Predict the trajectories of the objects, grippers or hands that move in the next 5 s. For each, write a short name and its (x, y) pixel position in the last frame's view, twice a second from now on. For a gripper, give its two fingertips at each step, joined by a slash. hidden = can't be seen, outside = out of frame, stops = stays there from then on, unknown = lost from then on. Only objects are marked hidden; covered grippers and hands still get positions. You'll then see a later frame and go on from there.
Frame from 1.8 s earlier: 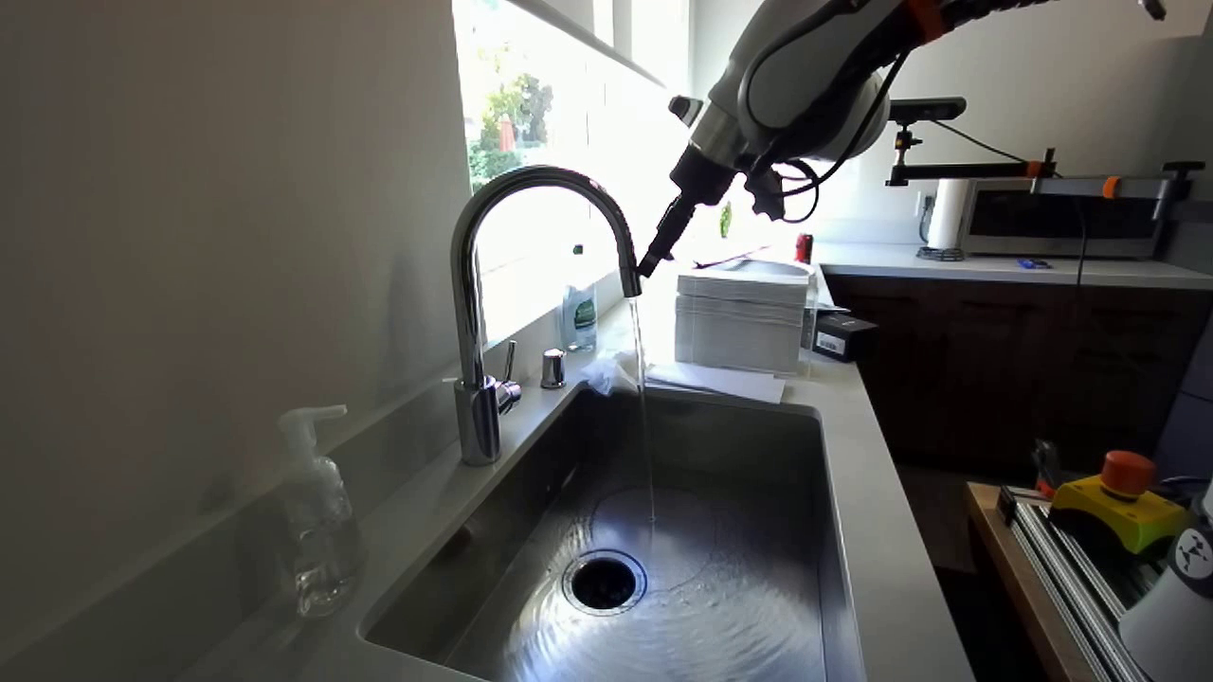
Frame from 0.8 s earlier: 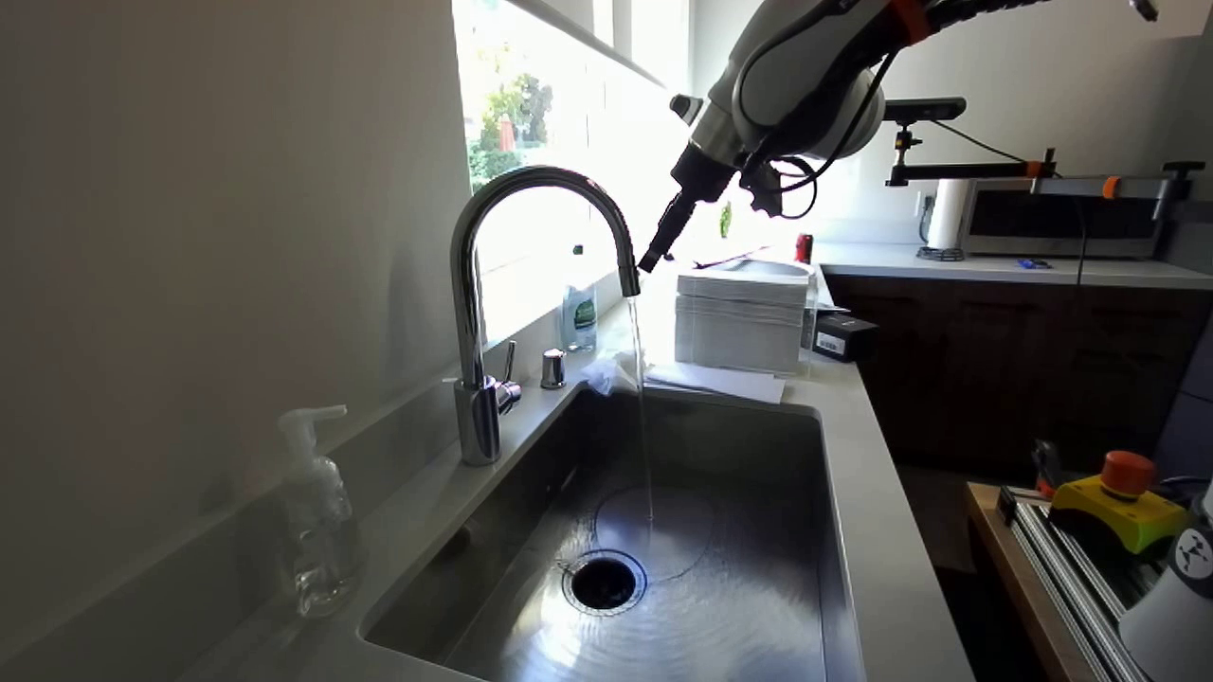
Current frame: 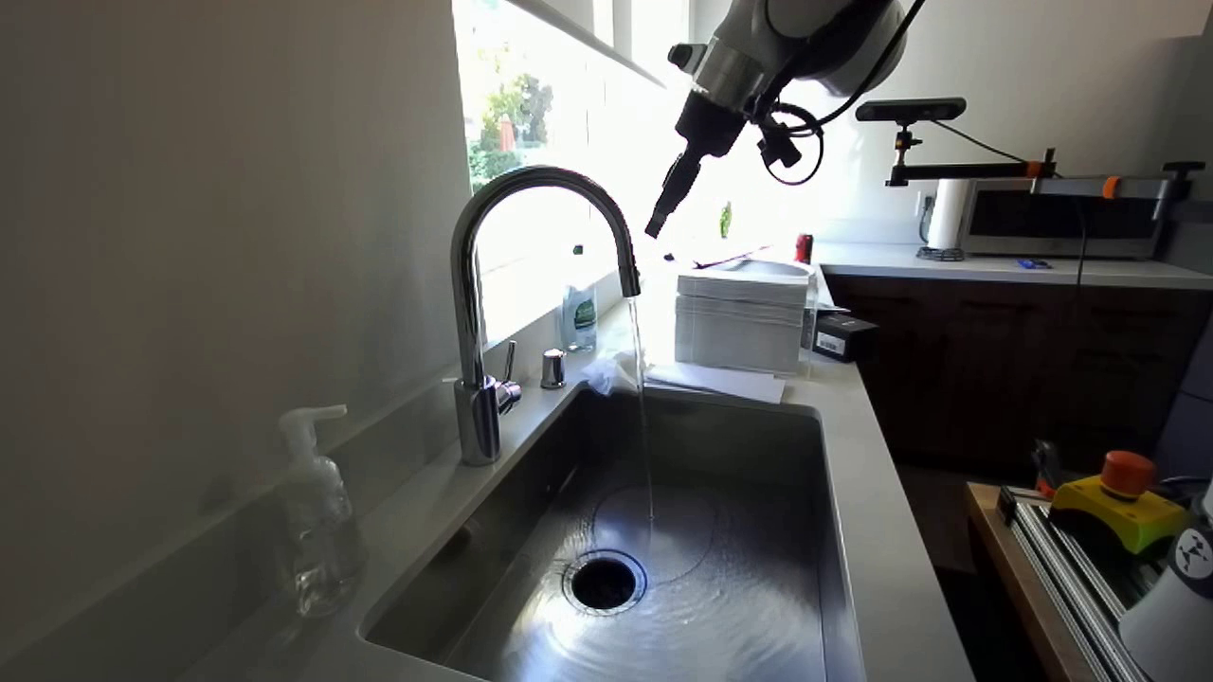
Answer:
gripper: (656, 216)/(649, 237) (666, 196)/(662, 213) (671, 204)/(671, 219) (663, 235)/(669, 251) (635, 247)/(642, 263) (608, 258)/(614, 272) (608, 257)/(611, 266) (612, 261)/(612, 263) (614, 267)/(609, 270) (600, 277)/(590, 281) (608, 287)/(598, 301)

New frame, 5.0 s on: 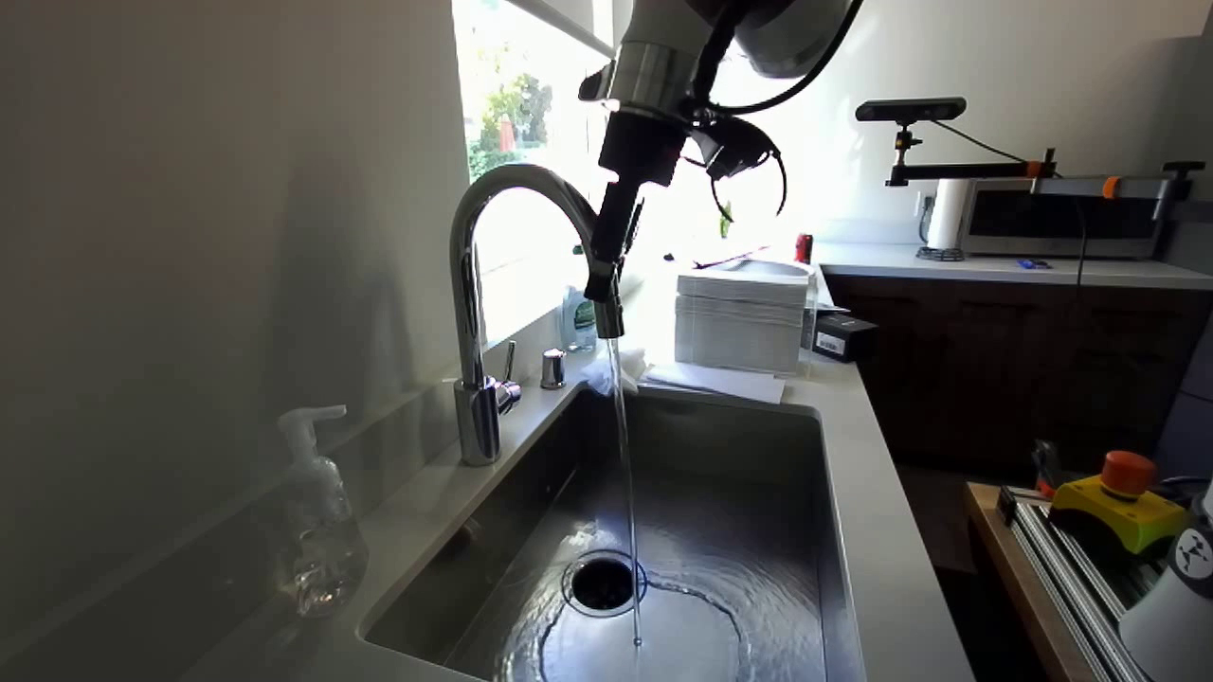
gripper: (608, 287)/(598, 301) (629, 270)/(623, 283) (677, 212)/(679, 218) (701, 163)/(694, 175) (671, 198)/(652, 214) (668, 201)/(649, 218) (655, 237)/(643, 257) (628, 276)/(620, 293) (600, 305)/(591, 319) (569, 319)/(558, 332) (568, 319)/(558, 331)

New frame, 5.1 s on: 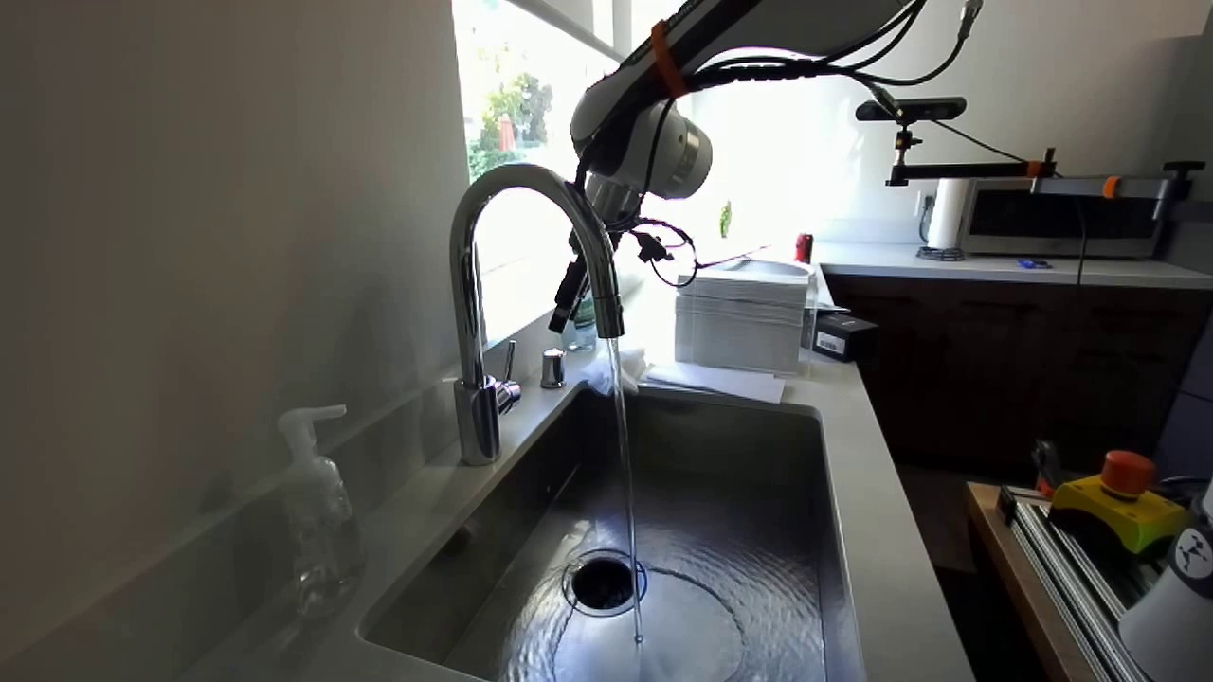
gripper: (568, 319)/(557, 332) (549, 326)/(538, 336) (533, 346)/(524, 353) (515, 352)/(512, 355) (510, 352)/(508, 355) (508, 350)/(507, 352) (507, 350)/(507, 352) (506, 350)/(506, 351) (506, 349)/(505, 351) (504, 346)/(503, 351) (513, 320)/(506, 328)

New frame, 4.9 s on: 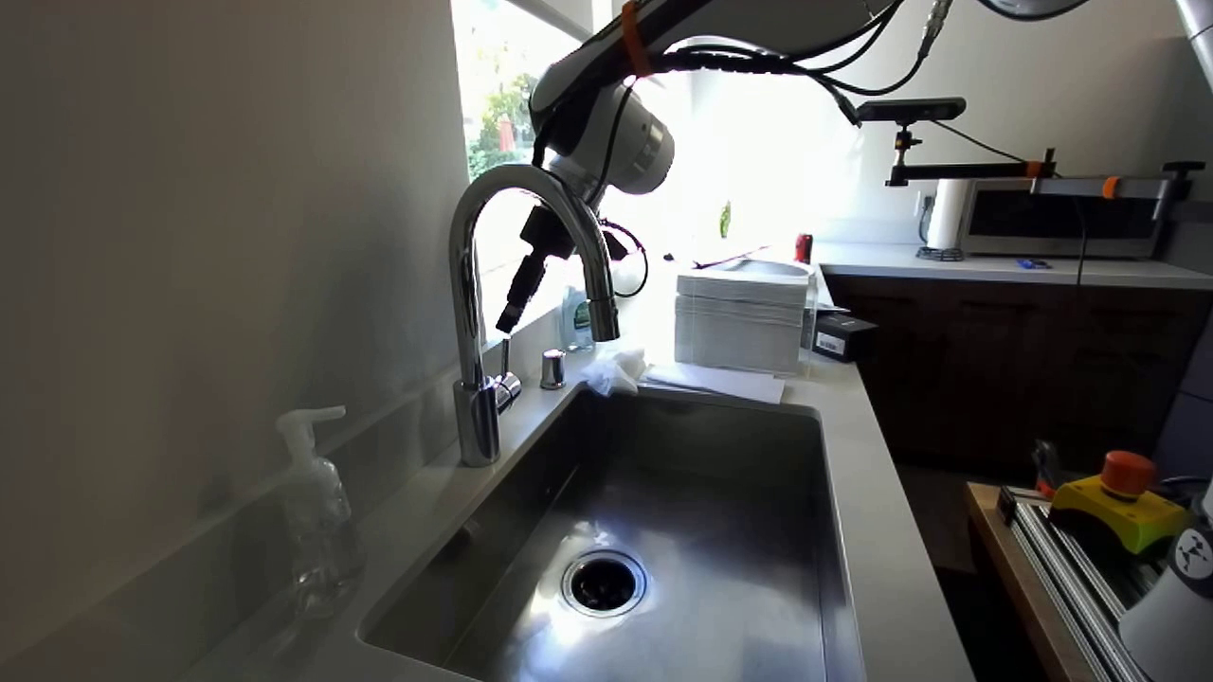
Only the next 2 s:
gripper: (511, 324)/(505, 333) (534, 300)/(527, 310) (569, 278)/(563, 290) (609, 257)/(607, 269) (641, 237)/(642, 249)

